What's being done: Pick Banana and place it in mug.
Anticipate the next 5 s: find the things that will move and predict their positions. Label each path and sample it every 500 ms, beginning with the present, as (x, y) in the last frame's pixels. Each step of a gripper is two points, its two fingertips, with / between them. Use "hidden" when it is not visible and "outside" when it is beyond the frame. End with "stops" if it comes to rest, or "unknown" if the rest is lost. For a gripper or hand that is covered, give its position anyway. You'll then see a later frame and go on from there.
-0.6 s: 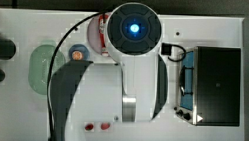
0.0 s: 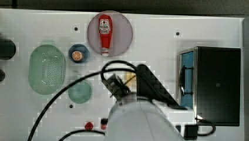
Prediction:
yellow peeled banana: (131, 81) (131, 81) (131, 81) (131, 81) (131, 81) (131, 81) hidden hidden (123, 87) (98, 88) (72, 88)
gripper: (141, 110)/(120, 85) (142, 98)/(127, 81) (137, 103)/(123, 91) (143, 87)/(127, 81) (143, 93)/(128, 88) (137, 88)/(127, 85) (135, 90)/(128, 88) (139, 83)/(131, 81) (135, 90)/(125, 88) (96, 97)/(87, 94) (64, 105)/(55, 101)

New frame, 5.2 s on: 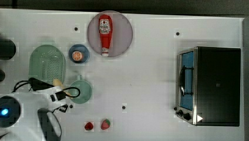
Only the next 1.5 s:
yellow peeled banana: (62, 88) (77, 90) (81, 91) (82, 92)
gripper: (62, 103)/(55, 99) (78, 104)/(67, 98) (83, 96)/(67, 86) (79, 96)/(60, 84)

